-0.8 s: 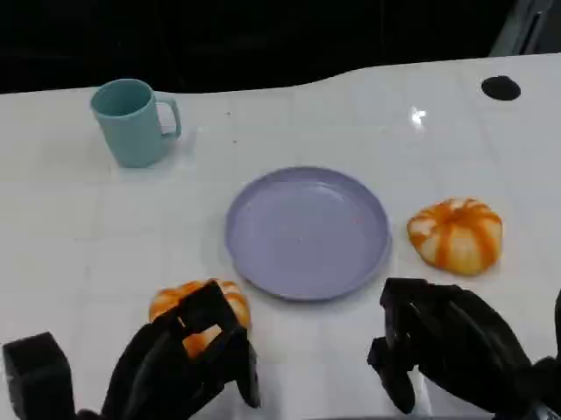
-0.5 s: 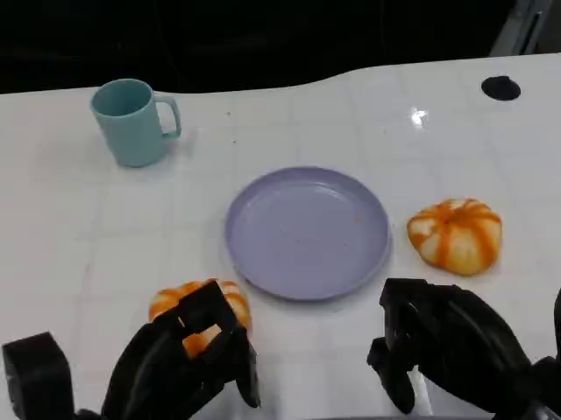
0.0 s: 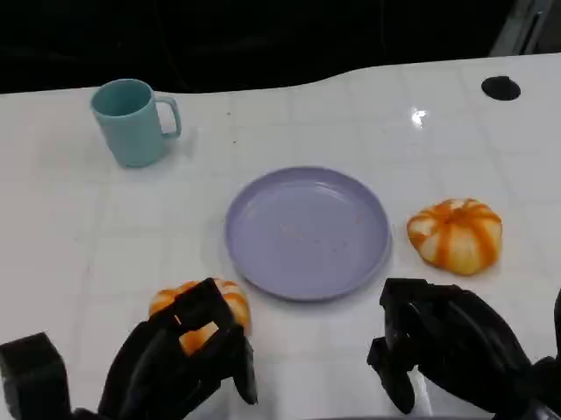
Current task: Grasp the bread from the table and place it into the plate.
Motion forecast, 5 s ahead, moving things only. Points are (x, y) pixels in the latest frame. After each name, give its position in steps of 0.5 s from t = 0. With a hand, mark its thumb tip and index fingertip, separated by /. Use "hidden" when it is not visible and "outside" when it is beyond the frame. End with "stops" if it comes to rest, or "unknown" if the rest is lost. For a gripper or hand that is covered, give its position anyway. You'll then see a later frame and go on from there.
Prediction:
orange-striped round bread: (200, 322) (200, 322) (200, 322) (200, 322) (200, 322) (202, 321) (188, 313) (174, 279) (216, 235) (258, 191) (277, 215)
left black robot hand: (252, 402)/(239, 331) (255, 342)/(268, 271) (245, 372)/(246, 241) (216, 373)/(230, 246) (203, 373)/(224, 262) (189, 359)/(211, 285) (181, 352)/(192, 293) (168, 324)/(176, 262) (211, 281)/(217, 219) (254, 238)/(259, 175) (263, 247)/(285, 186)

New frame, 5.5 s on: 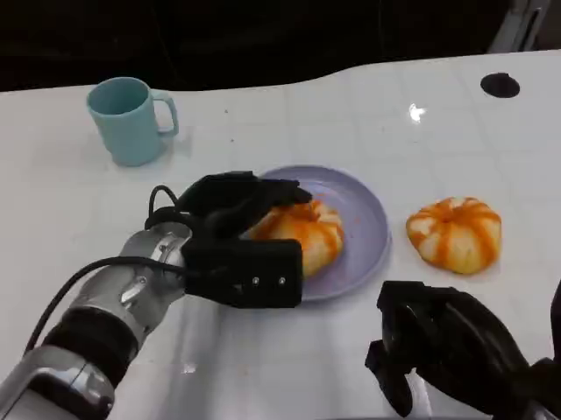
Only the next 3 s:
left black robot hand: (272, 255)/(311, 196) (275, 252)/(305, 191) (279, 249)/(300, 185) (261, 304)/(267, 249) (257, 374)/(252, 314) (258, 400)/(249, 331) (251, 405)/(241, 334)

